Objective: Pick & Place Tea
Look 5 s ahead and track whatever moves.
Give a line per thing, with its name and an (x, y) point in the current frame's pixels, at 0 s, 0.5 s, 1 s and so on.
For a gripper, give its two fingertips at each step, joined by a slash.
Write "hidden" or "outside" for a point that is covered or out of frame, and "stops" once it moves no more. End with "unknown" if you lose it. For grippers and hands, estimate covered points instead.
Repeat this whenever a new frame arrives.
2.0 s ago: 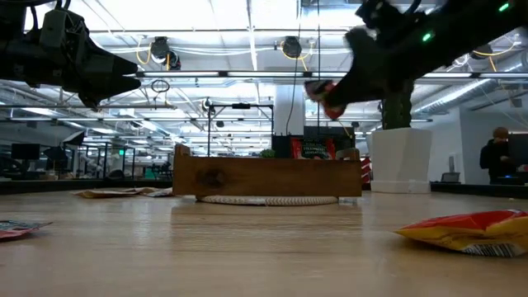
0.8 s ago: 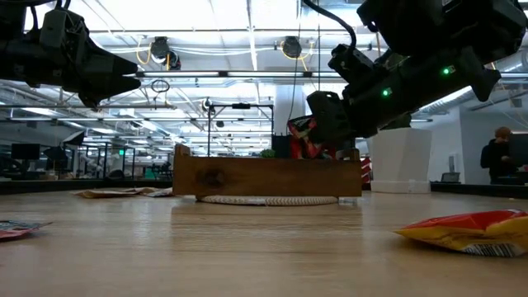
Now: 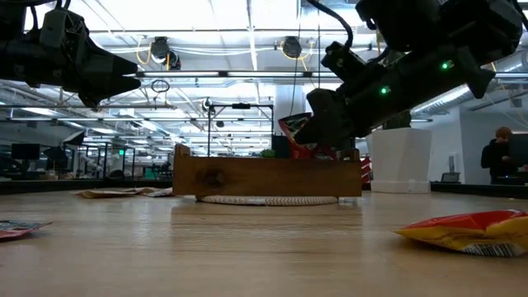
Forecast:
red tea packet: (306, 137) (312, 128) (316, 130) (315, 144) (318, 156) (320, 163) stops
robot's right gripper: (294, 145)/(305, 143) (304, 139)/(315, 134) (297, 147)/(316, 137) (305, 161)/(321, 148) (320, 172)/(328, 151) (310, 121)/(315, 111) (317, 138)/(317, 138) (330, 160)/(330, 160) (333, 171)/(333, 171) (308, 122)/(305, 121) (314, 148)/(299, 143)

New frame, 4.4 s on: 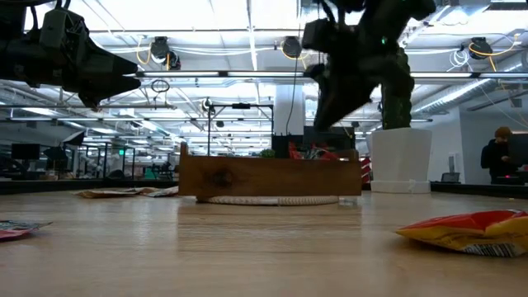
robot's right gripper: (312, 133)/(312, 133) (313, 142)/(297, 136) (311, 158)/(302, 155) (317, 159)/(314, 159) (317, 156)/(317, 156) (318, 137)/(318, 137) (326, 144)/(326, 144) (326, 139)/(326, 139) (328, 146)/(328, 146) (319, 134)/(323, 130) (322, 133)/(322, 133)

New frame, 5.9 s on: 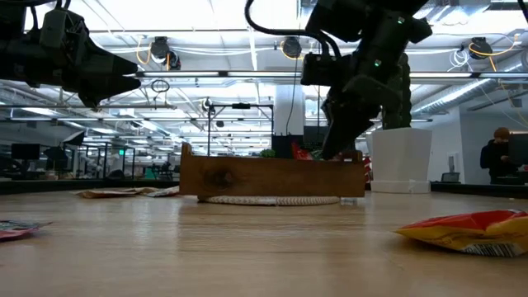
red tea packet: (320, 167) (320, 167) (321, 167) (323, 169) (327, 172) (327, 174) (327, 173) (330, 174) (334, 174) stops
red tea packet: (317, 163) (317, 163) (317, 163) (320, 164) (325, 164) (324, 164) (324, 164) (329, 164) (333, 164) stops
wooden box: (272, 175) (272, 175) (272, 175) (275, 175) (279, 176) (280, 176) (280, 176) (285, 176) (291, 176) stops
round woven coaster: (270, 200) (270, 200) (270, 200) (269, 199) (269, 199) (271, 197) (271, 197) (276, 197) (280, 197) stops
robot's right gripper: (331, 171)/(331, 171) (335, 163)/(335, 163) (331, 155)/(331, 155) (330, 177)/(330, 177) (333, 188)/(333, 188) (329, 180)/(329, 180) (318, 175)/(318, 175) (328, 190)/(328, 190) (325, 179)/(325, 179) (320, 170)/(320, 170) (314, 77)/(314, 77)

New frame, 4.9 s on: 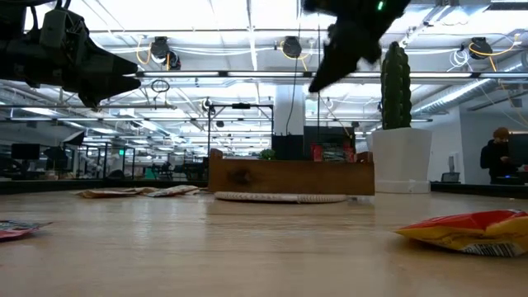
robot's left gripper: (144, 83)/(140, 69) (144, 84)/(140, 69) (144, 83)/(140, 67) (143, 85)/(140, 68) (142, 83)/(135, 66) (95, 123)/(84, 111) outside outside outside outside outside
robot's right gripper: (309, 93)/(309, 93) (348, 68)/(348, 68) (379, 78)/(379, 78) (393, 73)/(390, 76) (418, 62)/(416, 64) stops

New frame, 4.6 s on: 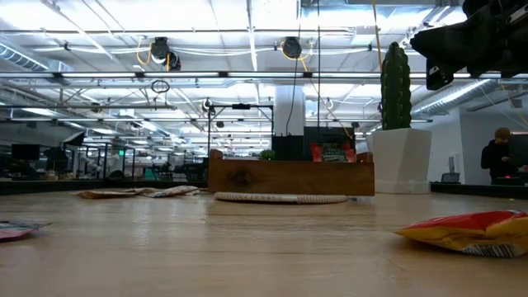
red tea packet: hidden hidden hidden hidden (238, 102) (253, 83) (251, 88) stops
robot's left gripper: outside outside (148, 67)/(148, 67) (196, 81)/(196, 81) (245, 105)/(245, 105) (260, 86)/(260, 86) (263, 71)/(263, 71) (254, 95)/(254, 95) (255, 93)/(255, 93) stops
robot's right gripper: (418, 63)/(417, 65) (418, 63)/(417, 65) (418, 63)/(417, 65) (414, 50)/(413, 52) (403, 63)/(403, 63) (393, 79)/(393, 80) (331, 87)/(332, 89) (261, 87)/(272, 87) (253, 80)/(260, 84) (254, 82)/(259, 85) (255, 81)/(256, 82)

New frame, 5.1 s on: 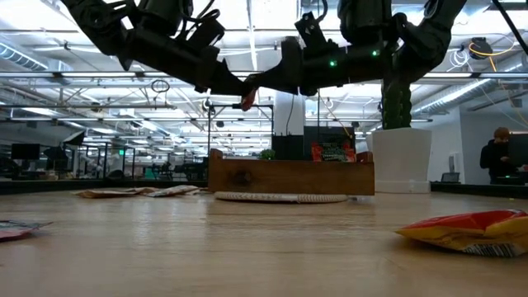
red tea packet: (250, 92) (291, 98) (356, 110) (332, 128) (327, 148) (334, 153) (332, 159) (333, 160) (333, 163) (334, 168) (335, 170)
robot's right gripper: (256, 81)/(256, 81) (302, 84)/(302, 84) (360, 92)/(360, 92) (338, 116)/(338, 116) (333, 139)/(333, 139) (346, 144)/(346, 144) (346, 152)/(345, 151) (338, 128)/(339, 125) (329, 134)/(329, 134) (332, 177)/(332, 177) (336, 175)/(336, 175)

